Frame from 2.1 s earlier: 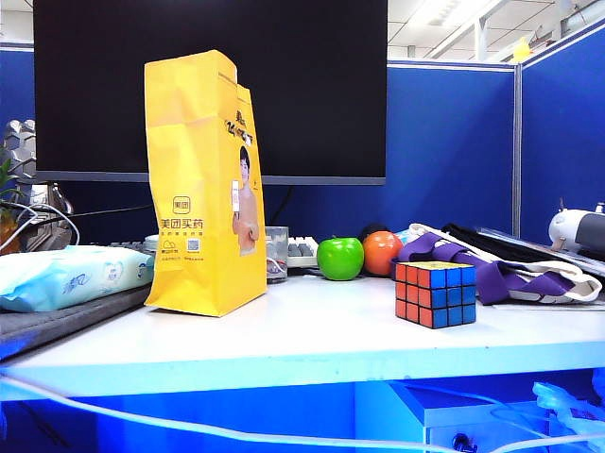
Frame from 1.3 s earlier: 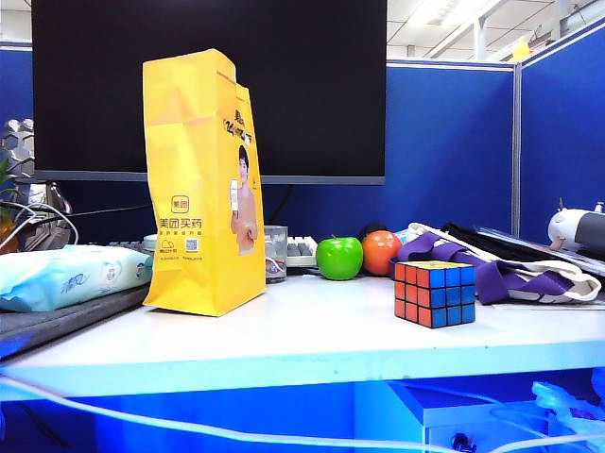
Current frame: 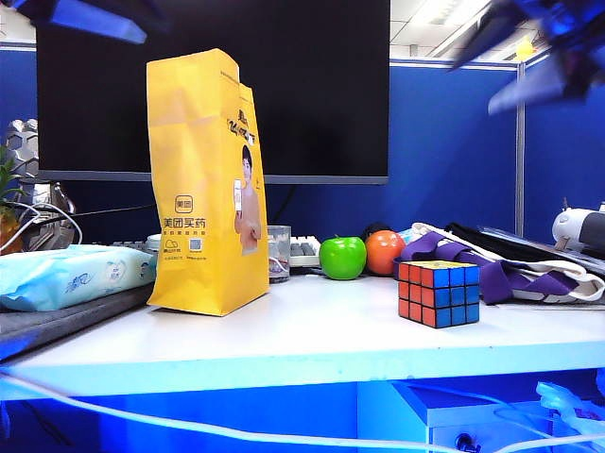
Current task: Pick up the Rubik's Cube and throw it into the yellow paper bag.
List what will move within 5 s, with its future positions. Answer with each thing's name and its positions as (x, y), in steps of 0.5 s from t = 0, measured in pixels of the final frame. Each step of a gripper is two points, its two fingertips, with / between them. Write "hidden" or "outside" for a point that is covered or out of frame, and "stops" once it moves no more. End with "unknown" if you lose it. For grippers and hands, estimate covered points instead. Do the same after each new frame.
Rubik's Cube: (437, 294) (437, 294) (437, 294) (437, 294) (433, 289) (418, 264) (355, 112) (286, 0) (246, 0) (229, 13) (212, 41)
left gripper: (145, 39)/(167, 27) (166, 76)/(204, 45) (219, 99)/(272, 57) (229, 104)/(283, 62) (233, 103)/(286, 62) (237, 88)/(283, 59) outside outside outside (80, 7)/(110, 0) (85, 23)/(115, 1)
right gripper: (450, 68)/(491, 108) (443, 169)/(491, 200) (435, 254)/(484, 271) (421, 284)/(474, 284) (410, 289)/(463, 284) (398, 266)/(439, 263) outside outside (231, 0)/(269, 3) (212, 10)/(250, 25) (196, 31)/(236, 61)

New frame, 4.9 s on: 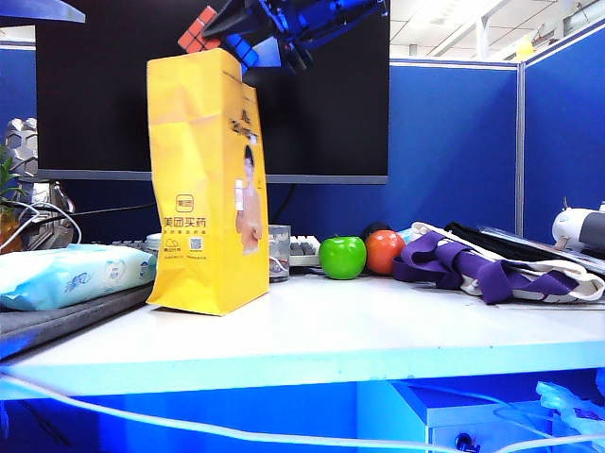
Rubik's Cube: (219, 44) (194, 32) (200, 40) hidden hidden hidden hidden hidden hidden hidden hidden
yellow paper bag: (207, 184) (205, 184) (205, 184) (206, 184) (197, 185) stops
left gripper: (84, 18)/(114, 0) (86, 35)/(115, 3) (87, 35)/(115, 2) (83, 35)/(111, 0) outside outside outside outside outside outside outside
right gripper: (202, 34)/(242, 63) (180, 25)/(220, 55) (184, 32)/(225, 58) (191, 23)/(233, 54) outside outside outside (422, 25)/(423, 20) (444, 86)/(444, 81) (451, 102)/(450, 96) (455, 97)/(455, 92)

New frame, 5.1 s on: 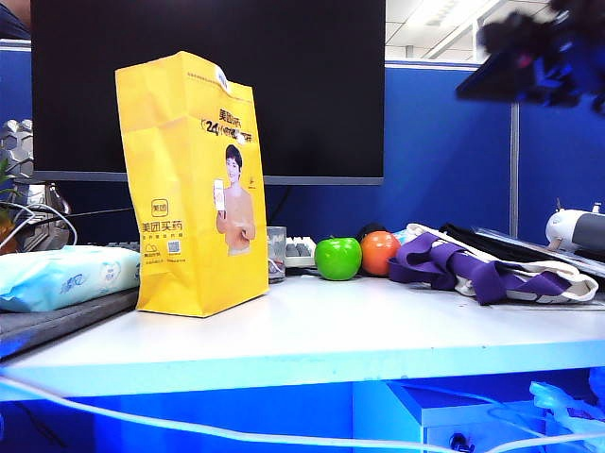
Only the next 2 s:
right gripper: (457, 96)/(457, 91) (525, 26)/(525, 20) outside outside outside

